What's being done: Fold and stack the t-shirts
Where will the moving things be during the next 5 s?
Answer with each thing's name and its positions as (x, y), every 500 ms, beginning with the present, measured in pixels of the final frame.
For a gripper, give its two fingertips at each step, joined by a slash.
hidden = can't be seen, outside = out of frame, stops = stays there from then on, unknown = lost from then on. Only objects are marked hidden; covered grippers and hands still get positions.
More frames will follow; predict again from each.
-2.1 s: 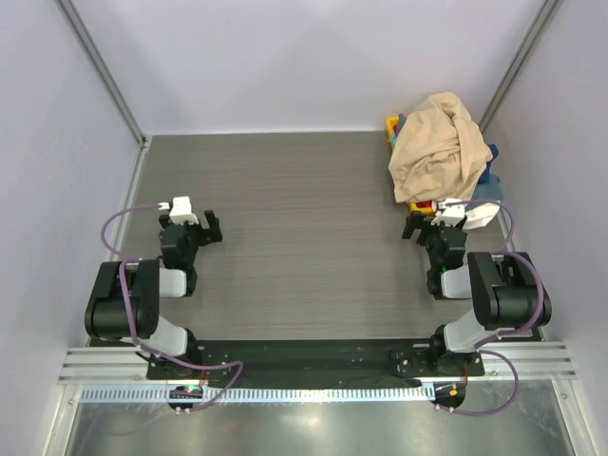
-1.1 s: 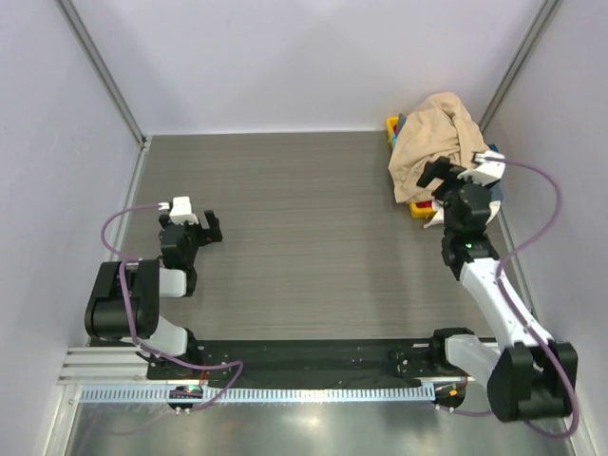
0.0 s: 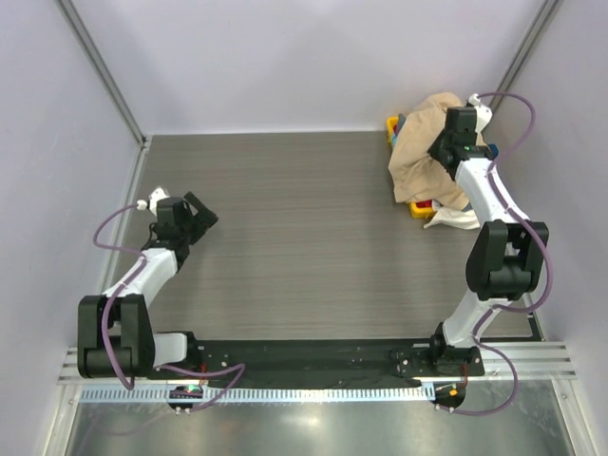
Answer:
tan t-shirt: (438, 152) (326, 133) (274, 274) (285, 286) (285, 287) (286, 272) (292, 260) stops
robot's left gripper: (192, 235)/(213, 215) (192, 236)/(212, 216) (184, 241)/(203, 219) (190, 252)/(210, 233) (210, 274)/(223, 264) (205, 221)/(207, 220) (188, 251)/(210, 231) (188, 282)/(202, 267) (188, 286)/(202, 270) (192, 291)/(201, 279) (195, 285)/(200, 279)
robot's right gripper: (437, 150)/(437, 150) (344, 96)/(344, 96) (383, 202)/(409, 214) (341, 240)/(367, 247) (354, 275)/(355, 276) (364, 244)/(365, 244) (372, 223)/(397, 232) (370, 243)/(393, 251) (367, 246)/(389, 252) stops

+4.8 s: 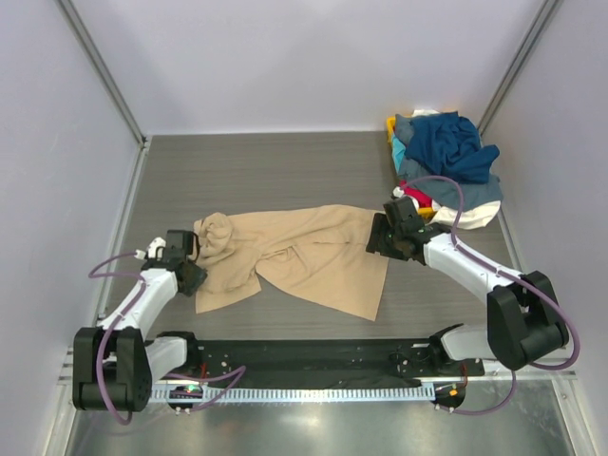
robot's left gripper: (196, 287)/(201, 282) (196, 275)/(198, 273) (193, 296)/(206, 280) (197, 288)/(203, 281) (200, 281)/(200, 281) (198, 270)/(198, 270) (197, 268)/(197, 268) (197, 267)/(197, 267) (195, 261)/(195, 261) (188, 249)/(188, 249) (188, 251)/(188, 251)
robot's right gripper: (367, 248)/(387, 253) (367, 250)/(386, 254) (367, 252)/(385, 256) (367, 253)/(386, 257) (367, 254)/(385, 257) (380, 246)/(402, 253) (385, 246)/(397, 251) (391, 244)/(393, 244) (394, 246)/(394, 246) (398, 233)/(398, 233) (397, 241)/(397, 241)

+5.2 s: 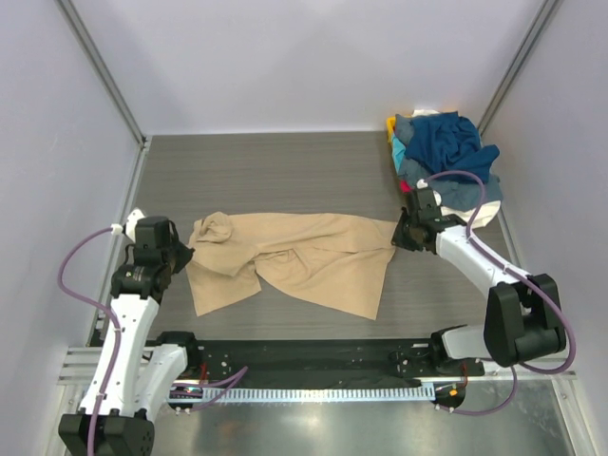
tan t-shirt: (293, 259) (290, 248) (276, 239) (267, 263) (292, 255) (283, 243) (283, 243) (283, 243) (281, 240) (282, 236) (282, 232)
robot's left gripper: (187, 251)/(187, 251) (141, 193)/(141, 193) (59, 185)/(59, 185) (60, 109)/(60, 109) (174, 177)/(198, 165) (180, 180)/(200, 167) (210, 200)/(224, 190) (223, 193)/(230, 187) (226, 149)/(227, 148) (203, 164)/(221, 143) (232, 168)/(245, 154)
robot's right gripper: (395, 242)/(395, 242) (416, 175)/(416, 175) (486, 185)/(486, 185) (471, 122)/(471, 122) (376, 171)/(400, 179) (360, 190)/(383, 197) (352, 220)/(372, 226) stops

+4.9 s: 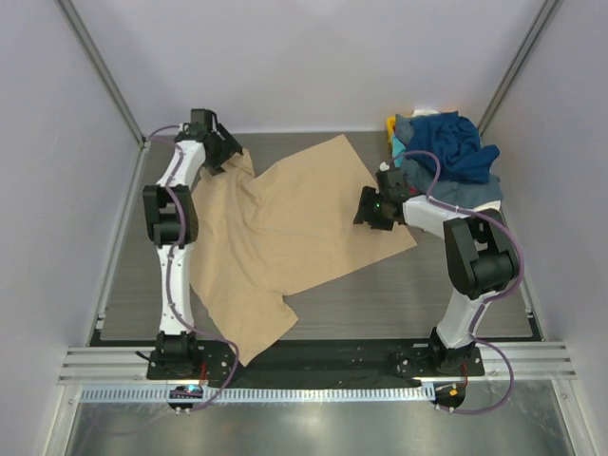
robot's left gripper: (227, 168)/(242, 152) (243, 144)/(244, 144) (219, 177)/(241, 159) (229, 281)/(262, 270) (240, 340)/(273, 336) (253, 347)/(254, 346) (226, 314)/(226, 314) (217, 307)/(217, 307) (216, 307)/(216, 307) (217, 299)/(217, 299) (217, 288)/(217, 288)
robot's right gripper: (355, 222)/(372, 226) (359, 228)/(376, 231) (364, 234)/(382, 238) (376, 231)/(397, 237) (379, 243)/(399, 250) (380, 244)/(400, 251) (395, 249)/(414, 258) (406, 261)/(421, 271) (408, 255)/(414, 259) (410, 259)/(410, 259) (413, 265)/(413, 265)

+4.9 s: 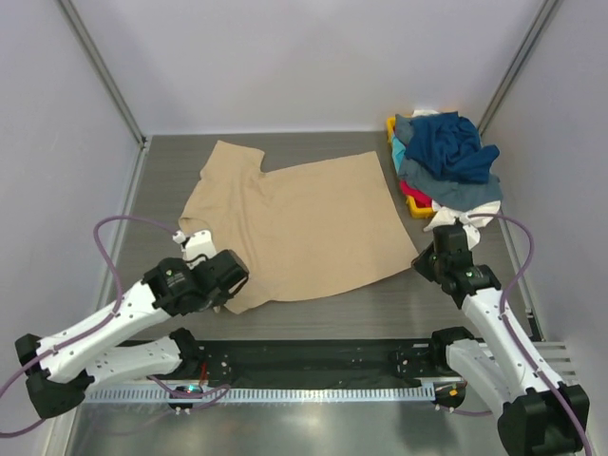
tan t-shirt: (290, 227) (284, 213) (281, 210) (279, 209) (278, 209) (278, 209) (277, 205) (276, 213) (278, 222) stops
robot's left gripper: (220, 292)/(220, 292) (205, 247)/(205, 247) (198, 223)/(198, 223) (184, 217)/(211, 209) (196, 273)/(218, 249) (191, 284)/(206, 259) (175, 253)/(175, 253) (163, 278)/(176, 250) (158, 200)/(174, 173) (198, 156)/(216, 138) (222, 156)/(235, 144)
robot's right gripper: (415, 262)/(415, 262) (408, 229)/(408, 229) (398, 207)/(398, 207) (382, 181)/(395, 187) (390, 209)/(407, 218) (391, 228)/(405, 236) (396, 229)/(396, 229) (396, 253)/(410, 265) (394, 229)/(410, 238) stops

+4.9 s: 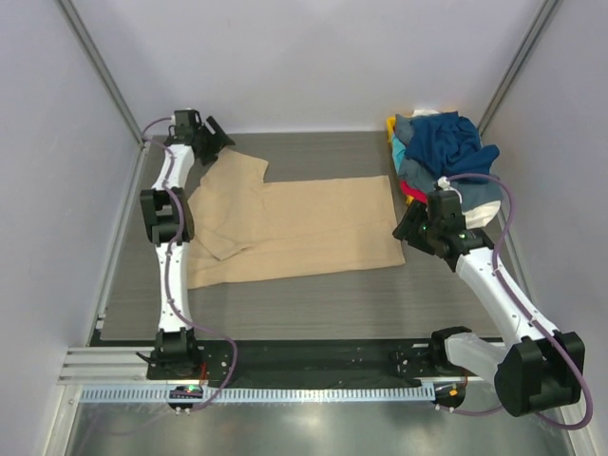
tan t-shirt: (279, 226) (279, 226) (279, 225) (283, 229) (282, 230) (282, 230) (286, 223) (287, 227) (287, 238) stops
robot's left gripper: (220, 157)/(235, 143) (232, 156)/(232, 156) (224, 147)/(224, 147) (194, 160)/(194, 160) (188, 162)/(188, 162) (192, 162)/(192, 162) (212, 139)/(212, 139) (205, 163)/(205, 163) (201, 212)/(201, 212) (191, 242)/(201, 236) (187, 246)/(203, 232)
robot's right gripper: (394, 232)/(412, 240) (394, 227)/(411, 234) (382, 170)/(396, 175) (376, 165)/(392, 169) (367, 171)/(381, 174) (376, 174)/(376, 174) (386, 157)/(386, 157) (393, 171)/(393, 171) (400, 190)/(400, 190) (401, 214)/(404, 215) (381, 195)/(402, 203)

